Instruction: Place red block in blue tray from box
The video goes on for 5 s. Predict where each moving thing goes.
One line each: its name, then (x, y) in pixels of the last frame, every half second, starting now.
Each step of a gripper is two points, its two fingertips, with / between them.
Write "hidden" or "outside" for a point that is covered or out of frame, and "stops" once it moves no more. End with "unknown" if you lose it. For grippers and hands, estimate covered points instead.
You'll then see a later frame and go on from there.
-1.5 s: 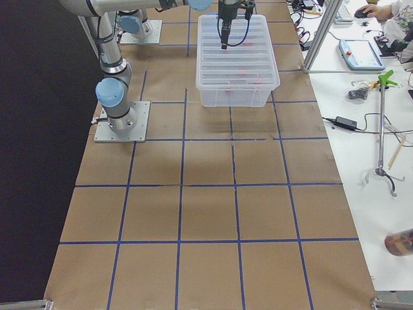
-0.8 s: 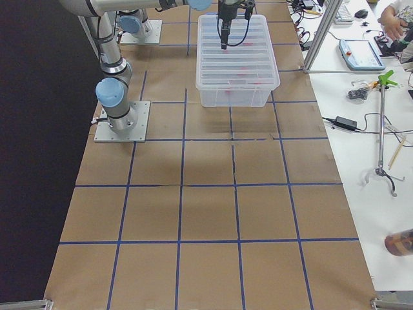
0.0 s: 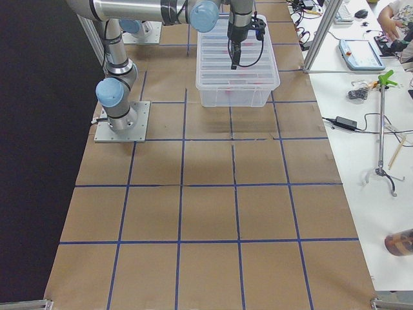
clear ribbed plastic box lid: (236, 50) (236, 50) (236, 50) (237, 52) (237, 55) (237, 63) (237, 71) (236, 77) (236, 81) stops
robot's left gripper: outside outside outside outside outside outside outside outside (231, 3)/(215, 3) (235, 24)/(220, 23) (237, 40)/(223, 39)
robot's right gripper: (233, 55)/(234, 69) (236, 74)/(237, 89) (232, 84)/(233, 98) (232, 86)/(233, 100) (235, 92)/(236, 106) (234, 101)/(236, 116) (233, 112)/(234, 127) (231, 120)/(232, 136) (230, 125)/(230, 140) (233, 114)/(233, 130) (237, 79)/(236, 93)

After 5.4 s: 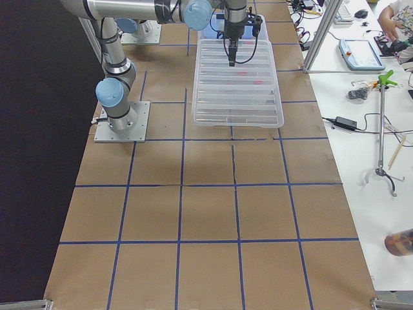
clear ribbed plastic box lid: (237, 82) (237, 82) (237, 82) (237, 82) (237, 82) (237, 82) (237, 82) (237, 81) (237, 78) (238, 75) (238, 71)
robot's left gripper: (235, 47)/(221, 46) (232, 49)/(223, 49) (231, 40)/(225, 39) (229, 10)/(224, 9) outside (231, 10)/(226, 9) (227, 21)/(222, 21) (228, 23)/(223, 23) (234, 14)/(221, 14) outside outside
robot's right gripper: (234, 53)/(232, 67) (228, 39)/(227, 52) (227, 38)/(226, 52) (227, 38)/(226, 52) (232, 52)/(230, 66) (233, 96)/(232, 113) (235, 139)/(234, 157) (227, 136)/(224, 154) (226, 127)/(223, 144) (228, 121)/(225, 138) (228, 116)/(225, 132)

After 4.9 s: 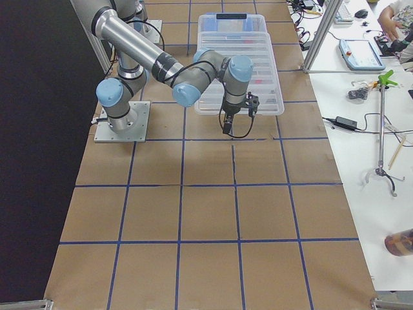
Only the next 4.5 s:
clear ribbed plastic box lid: (238, 72) (238, 67) (238, 61) (237, 56) (236, 55) (236, 53) stops
robot's right gripper: (228, 117)/(225, 133) (229, 110)/(226, 126) (230, 102)/(227, 116) (229, 98)/(225, 112) (223, 96)/(219, 110) (224, 92)/(220, 106) (226, 90)/(222, 104) (235, 74)/(231, 88) (229, 42)/(226, 54) (221, 38)/(219, 50)

